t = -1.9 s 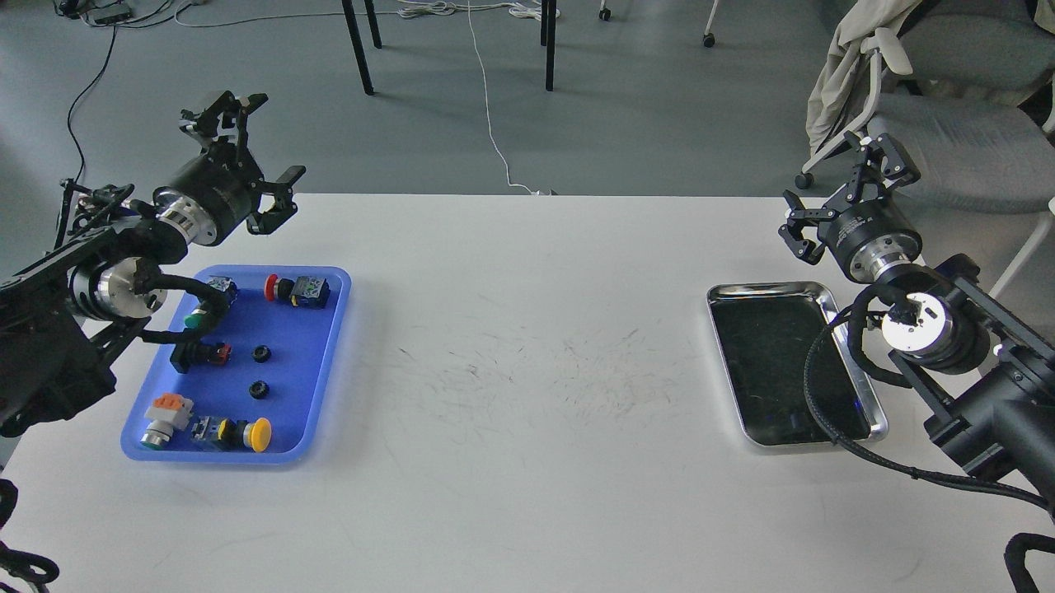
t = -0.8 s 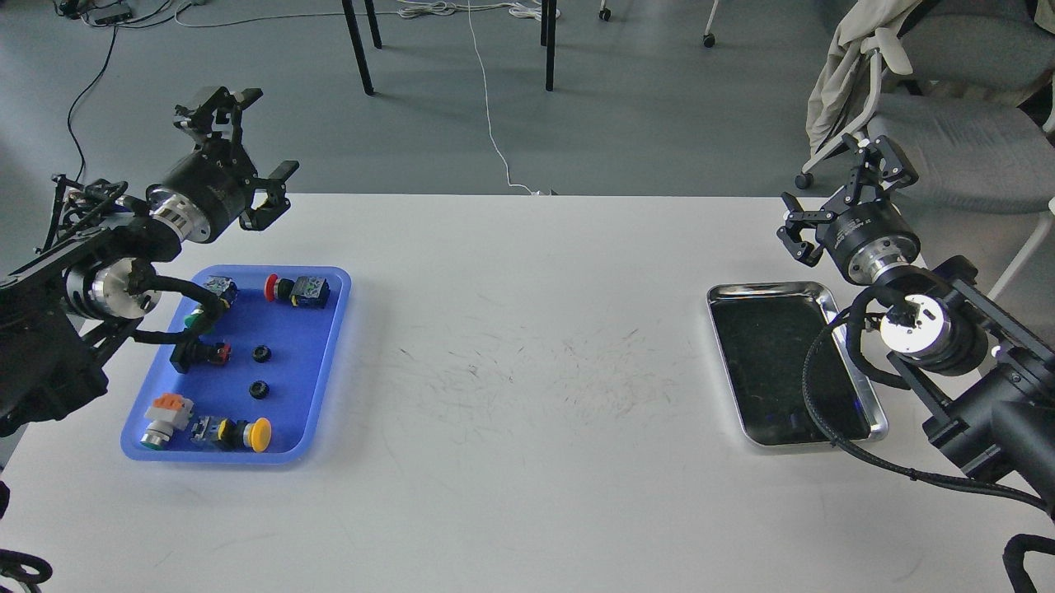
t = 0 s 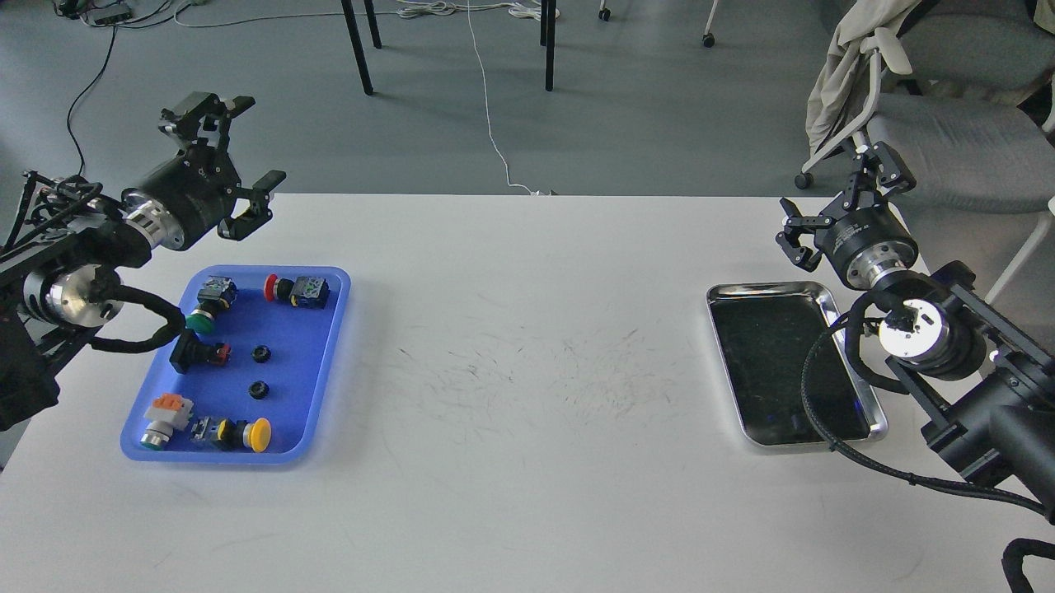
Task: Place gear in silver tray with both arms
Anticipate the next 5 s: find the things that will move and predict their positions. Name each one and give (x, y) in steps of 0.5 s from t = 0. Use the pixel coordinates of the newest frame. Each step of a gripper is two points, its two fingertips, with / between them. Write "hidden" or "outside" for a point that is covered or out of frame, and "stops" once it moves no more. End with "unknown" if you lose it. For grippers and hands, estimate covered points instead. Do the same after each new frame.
robot's left gripper: (243, 105)/(275, 172) (196, 107)/(220, 179) (254, 139)/(248, 196) (282, 140)/(267, 183) (316, 241)/(272, 234) (286, 306)/(240, 285) (276, 337)/(235, 318) (293, 345)/(257, 330) (286, 356)/(254, 341) (282, 359)/(255, 346) (267, 360)/(253, 353)

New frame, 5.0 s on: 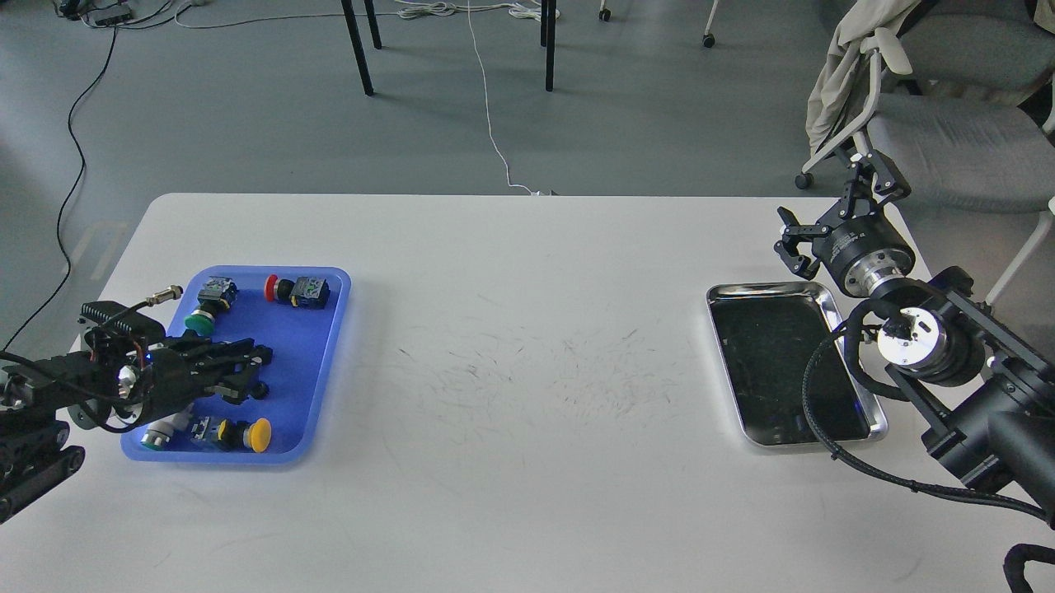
small black gear: (264, 354) (264, 354) (261, 344) (300, 249) (467, 271) (599, 335) (617, 359) (601, 367) (599, 380) (601, 388) (602, 390)
robot's left gripper: (267, 360)/(254, 354) (265, 359)/(260, 356) (260, 341)/(255, 339) (295, 253)/(290, 252) (479, 252)/(475, 248) (604, 343)/(600, 338) (623, 362)/(619, 357) (601, 365)/(597, 361) (597, 384)/(593, 378) (600, 400)/(594, 392) (619, 378)/(603, 364)

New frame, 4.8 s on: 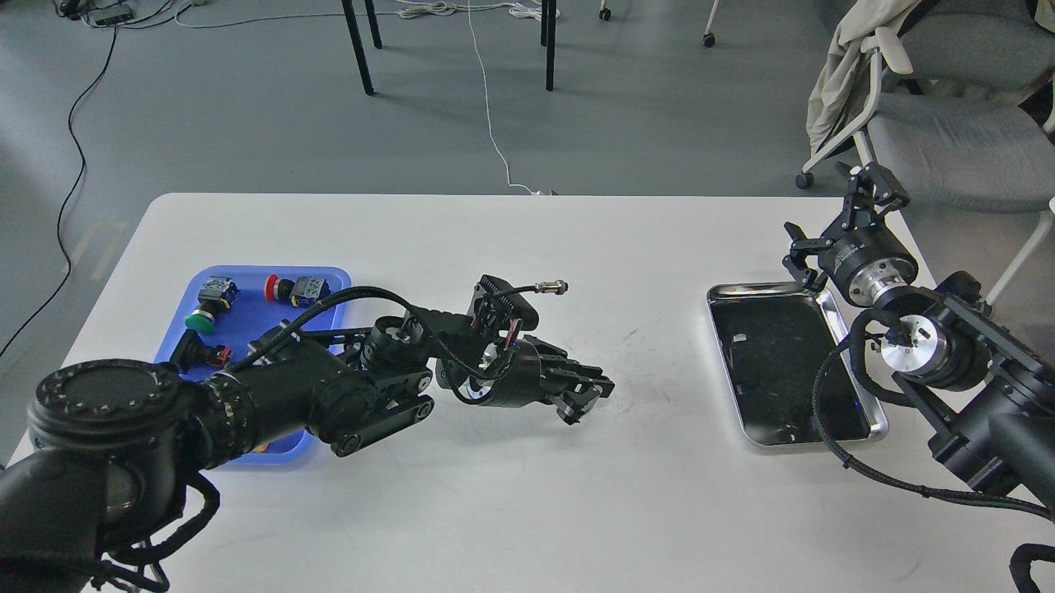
robot's left gripper: (611, 389)/(598, 375) (637, 346)/(610, 328) (618, 227)/(573, 224) (456, 105)/(426, 140) (322, 57)/(313, 113) (190, 28)/(218, 95) (175, 55)/(207, 121) (175, 54)/(207, 121) (169, 58)/(201, 124) (166, 61)/(199, 127) (152, 63)/(185, 129)
robot's right gripper: (840, 165)/(792, 219) (836, 181)/(794, 236) (833, 164)/(796, 224) (784, 167)/(771, 228) (749, 154)/(753, 210) (724, 159)/(742, 206) (648, 246)/(691, 246) (613, 322)/(649, 285) (596, 385)/(618, 331) (589, 409)/(604, 358) (598, 410)/(610, 370)

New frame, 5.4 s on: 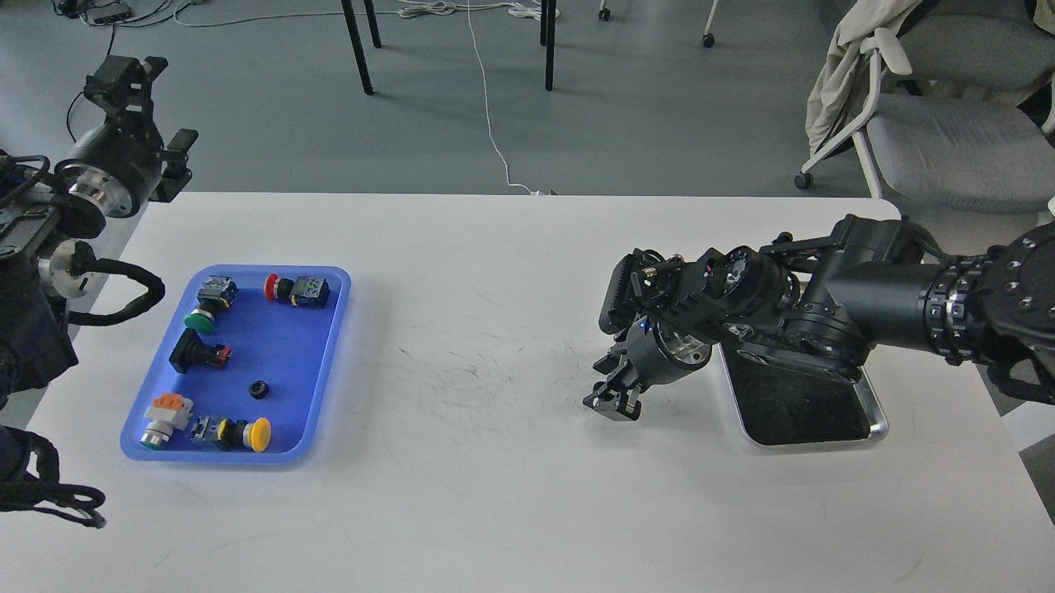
small black gear: (602, 390) (602, 390) (602, 390) (605, 382) (633, 347) (735, 286) (781, 297) (806, 309) (795, 316) (780, 321) (772, 325)
robot's left gripper: (152, 67)/(185, 132) (154, 72)/(186, 137) (151, 76)/(184, 140) (148, 75)/(180, 140) (148, 75)/(181, 140) (150, 82)/(182, 146) (148, 89)/(180, 153) (124, 88)/(158, 152) (122, 89)/(157, 153) (108, 85)/(147, 149) (106, 86)/(145, 150)
robot's right gripper: (593, 406)/(602, 374) (596, 407)/(605, 380) (601, 400)/(606, 383) (608, 391)/(608, 391) (631, 343)/(631, 343) (734, 288)/(734, 287) (807, 299)/(808, 298) (808, 308)/(809, 308) (791, 319)/(793, 317) (772, 325)/(784, 310) (752, 315)/(779, 287)

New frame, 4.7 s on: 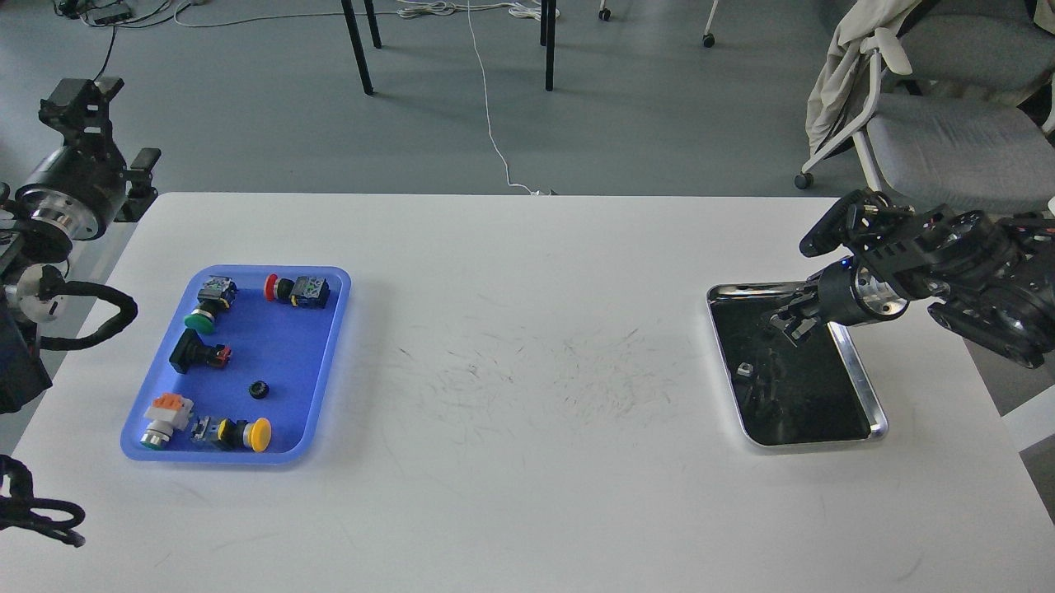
robot's left gripper: (106, 86)/(146, 150) (87, 84)/(125, 150) (104, 87)/(135, 151) (186, 96)/(209, 158) (295, 93)/(313, 154) (423, 140)/(428, 201) (310, 143)/(313, 201) (244, 238)/(231, 274) (263, 362)/(218, 343) (271, 366)/(225, 341) (262, 388)/(219, 362)
robot's right gripper: (767, 323)/(783, 306) (725, 290)/(760, 265) (714, 180)/(753, 180) (784, 63)/(796, 105) (844, 28)/(833, 87) (858, 42)/(833, 105) (871, 39)/(835, 105) (858, 61)/(819, 124) (851, 66)/(815, 128) (857, 64)/(820, 127) (885, 61)/(842, 123)

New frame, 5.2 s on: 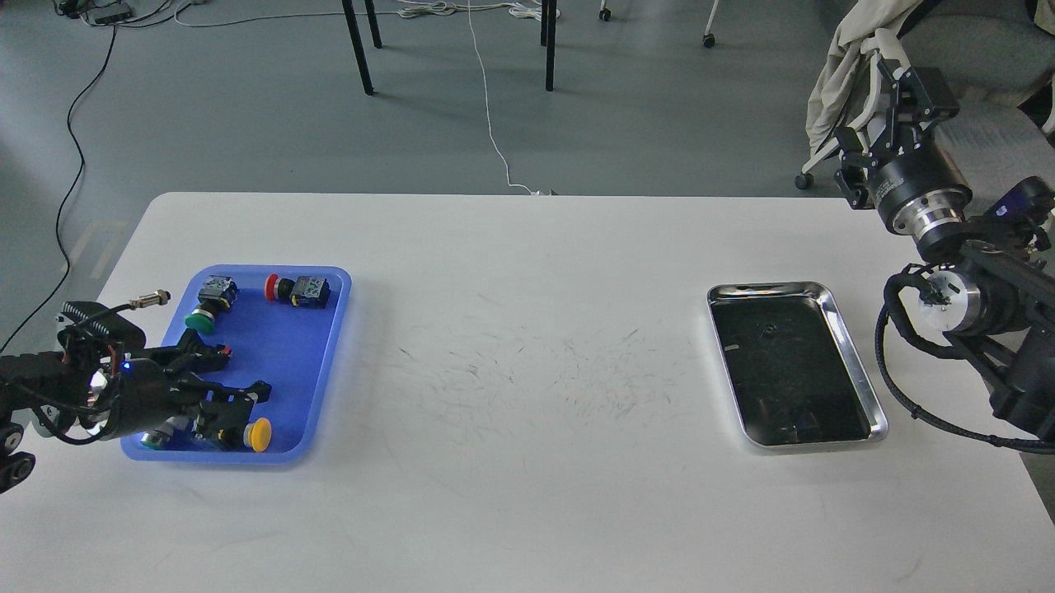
small black gear: (259, 389) (259, 389) (259, 389) (265, 390) (243, 351) (324, 283) (477, 307) (590, 352) (602, 349) (594, 364) (600, 374)
robot's left gripper: (266, 390)/(226, 365) (273, 396)/(244, 374) (267, 395)/(250, 382) (265, 397)/(261, 393) (243, 355)/(239, 351) (305, 267)/(301, 263) (479, 302)/(476, 298) (597, 353)/(593, 349) (601, 345)/(598, 341) (596, 362)/(593, 357) (602, 373)/(598, 367)
robot's right gripper: (884, 62)/(842, 124) (883, 66)/(843, 128) (882, 69)/(842, 130) (881, 81)/(842, 141) (877, 89)/(840, 149) (875, 92)/(838, 151) (900, 68)/(856, 129) (907, 68)/(853, 127) (899, 75)/(847, 134) (905, 87)/(854, 145) (904, 93)/(854, 150)

